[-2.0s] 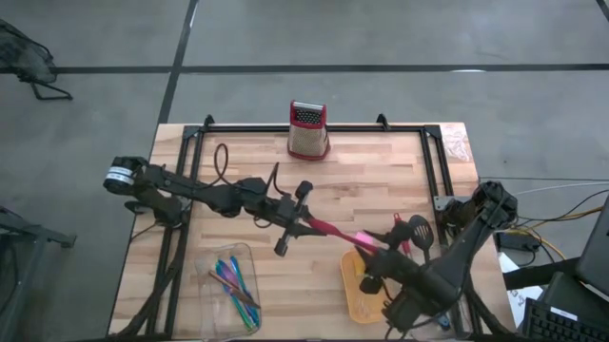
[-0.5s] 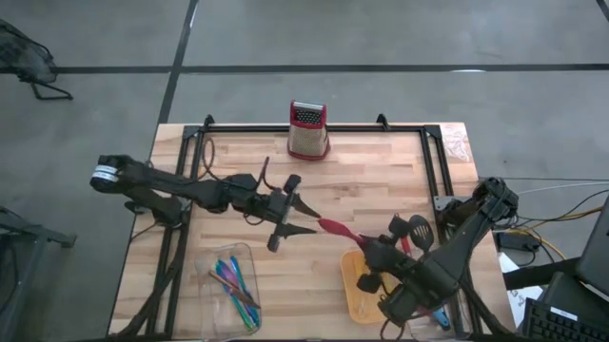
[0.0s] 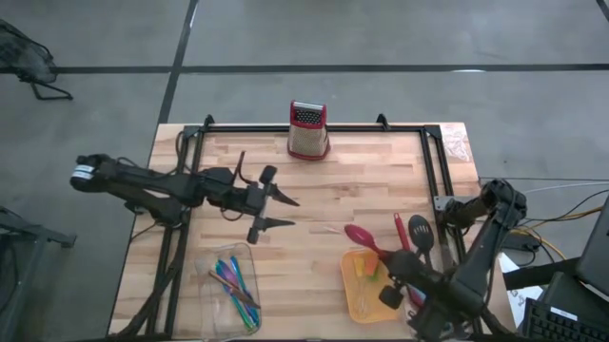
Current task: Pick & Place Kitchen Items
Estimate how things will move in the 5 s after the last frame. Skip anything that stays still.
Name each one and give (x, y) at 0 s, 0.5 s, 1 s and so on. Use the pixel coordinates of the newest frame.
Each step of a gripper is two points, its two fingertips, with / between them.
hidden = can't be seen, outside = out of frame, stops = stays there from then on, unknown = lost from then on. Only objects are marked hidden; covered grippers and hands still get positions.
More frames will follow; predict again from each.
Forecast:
red slotted spoon: (380, 253) (408, 268) (425, 274) stops
pink spatula with clear handle: (351, 235) (351, 235) (351, 235) (351, 235) (351, 235) (351, 235) (351, 235) (351, 235) (350, 236) (340, 233) (324, 231)
robot's left gripper: (297, 202)/(293, 219) (296, 204)/(292, 221) (296, 204)/(292, 221) (298, 209)/(295, 225) (312, 216)/(309, 230) (328, 224)/(328, 226) (329, 228)/(329, 228) (332, 228)/(332, 229) (331, 225)/(331, 225) (319, 226)/(319, 226) (287, 224)/(287, 224)
robot's right gripper: (379, 255)/(381, 253) (416, 276)/(418, 274) (426, 282)/(430, 277) (416, 290)/(426, 277) (399, 285)/(406, 268) (392, 277)/(398, 263) (392, 276)/(396, 265) (392, 275)/(395, 267) stops

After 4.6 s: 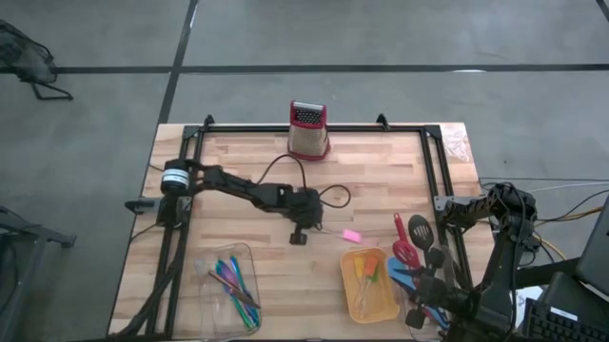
pink spatula with clear handle: (338, 233) (320, 231) (306, 230) (306, 230) (306, 229) (305, 229) (304, 228) (305, 230) (323, 247) (347, 268) (363, 284)
robot's left gripper: (313, 226)/(313, 226) (289, 222)/(289, 222) (313, 226)/(310, 235) (324, 223)/(320, 238) (320, 227)/(318, 236) (319, 233)/(319, 233) (317, 231)/(317, 231) (317, 237)/(316, 238) (323, 256)/(323, 256) (352, 279)/(352, 279) (370, 295)/(369, 296)
robot's right gripper: (391, 277)/(394, 271) (391, 277)/(394, 270) (392, 276)/(393, 272) (391, 277)/(393, 271) (391, 277)/(392, 272) (391, 276)/(392, 274) (391, 278)/(392, 273) (388, 279)/(390, 272) (368, 275)/(369, 270) (372, 278)/(372, 276) (374, 280)/(374, 278)

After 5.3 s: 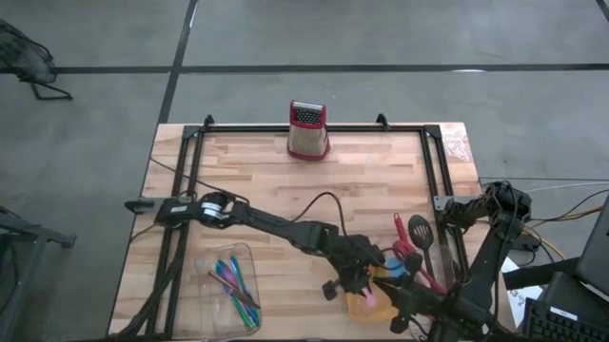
robot's left gripper: (369, 293)/(366, 296) (355, 275)/(347, 283) (309, 254)/(309, 254) (270, 222)/(270, 223) (255, 206)/(255, 206) (241, 207)/(241, 208) (237, 210)/(237, 210) (237, 211)/(237, 211) (240, 205)/(240, 205) stops
robot's right gripper: (374, 280)/(374, 278) (373, 276)/(373, 276) (359, 243)/(359, 243) (330, 215)/(330, 215) (360, 175)/(360, 175) (384, 182)/(384, 182) (389, 191)/(389, 191) (386, 195)/(386, 195) stops

